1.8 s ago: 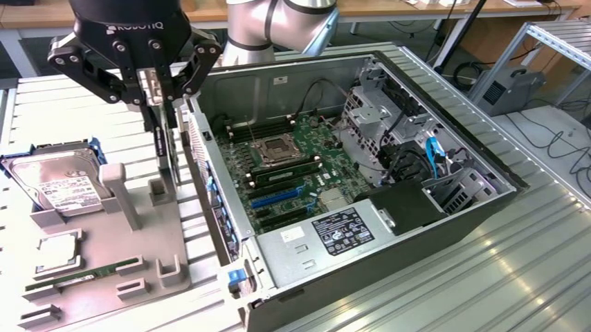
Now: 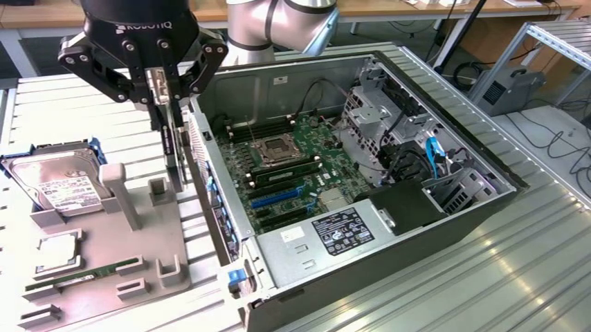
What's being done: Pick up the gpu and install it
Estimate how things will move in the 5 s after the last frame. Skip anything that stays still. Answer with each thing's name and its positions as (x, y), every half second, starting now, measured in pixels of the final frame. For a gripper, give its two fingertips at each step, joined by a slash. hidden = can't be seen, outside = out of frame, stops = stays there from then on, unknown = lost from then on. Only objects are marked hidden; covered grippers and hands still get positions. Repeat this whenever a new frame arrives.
graphics card: (170, 129) (172, 129) (173, 129) (175, 128) (177, 128) (179, 128) (181, 127) (183, 127) (185, 127) stops
black two-finger gripper: (157, 128)/(178, 125) (159, 128)/(180, 125) (161, 128)/(182, 125) (163, 127)/(184, 125) (165, 127)/(186, 124) (166, 127)/(187, 124) (169, 126)/(189, 124) (170, 126)/(191, 123) (172, 126)/(193, 123) stops

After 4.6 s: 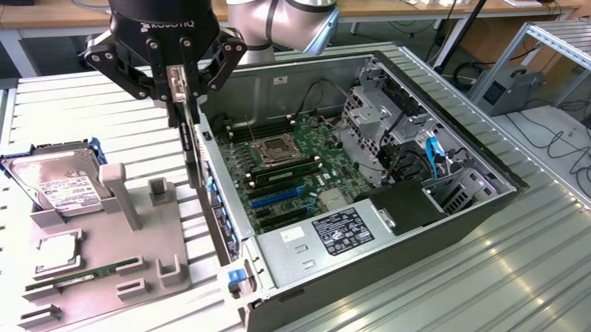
graphics card: (187, 126) (189, 126) (191, 126) (193, 126) (194, 125) (196, 125) (197, 125) (198, 124) stops
black two-finger gripper: (175, 125)/(195, 123) (176, 125)/(197, 122) (178, 124)/(199, 122) (180, 124)/(200, 122) (181, 124)/(201, 121) (182, 124)/(202, 121) (184, 124)/(204, 121) (185, 124)/(205, 121) (186, 123)/(206, 121) stops

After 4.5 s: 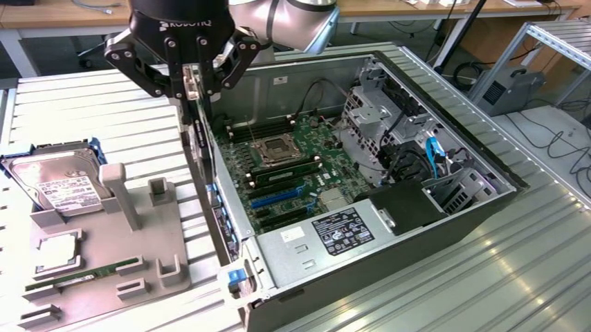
graphics card: (200, 124) (203, 124) (205, 124) (208, 124) (210, 124) (212, 124) (214, 123) (216, 123) (217, 123) stops
black two-finger gripper: (187, 123)/(208, 120) (190, 123)/(210, 120) (192, 122)/(212, 120) (194, 122)/(215, 119) (196, 121)/(217, 119) (198, 121)/(218, 118) (200, 121)/(220, 118) (202, 121)/(222, 117) (204, 121)/(224, 117) stops

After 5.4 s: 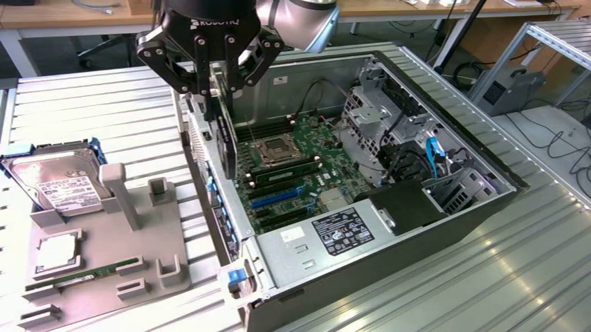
graphics card: (223, 123) (225, 123) (227, 123) (229, 123) (230, 123) (232, 123) (233, 123) stops
black two-finger gripper: (210, 120)/(229, 116) (211, 120)/(231, 116) (213, 119)/(233, 116) (215, 119)/(234, 115) (217, 119)/(236, 115) (218, 119)/(237, 115) (219, 118)/(239, 115) (221, 118)/(240, 115) stops

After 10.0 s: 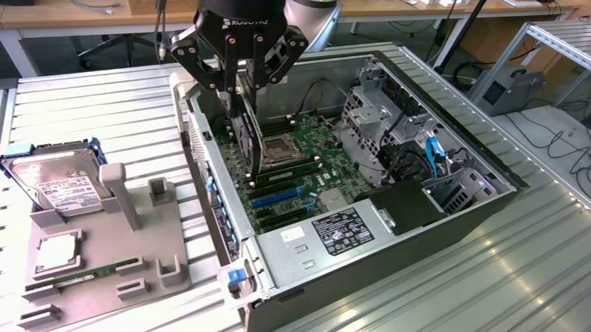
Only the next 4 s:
graphics card: (248, 123) (249, 123) (250, 123) (251, 125) (252, 126) (253, 128) (256, 130) (261, 132) (262, 131)
black two-finger gripper: (234, 116)/(252, 113) (235, 116)/(253, 113) (236, 117)/(254, 113) (238, 118)/(255, 114) (239, 119)/(256, 115) (241, 120)/(257, 116) (244, 121)/(260, 117) (248, 123)/(264, 118) (250, 123)/(266, 117)

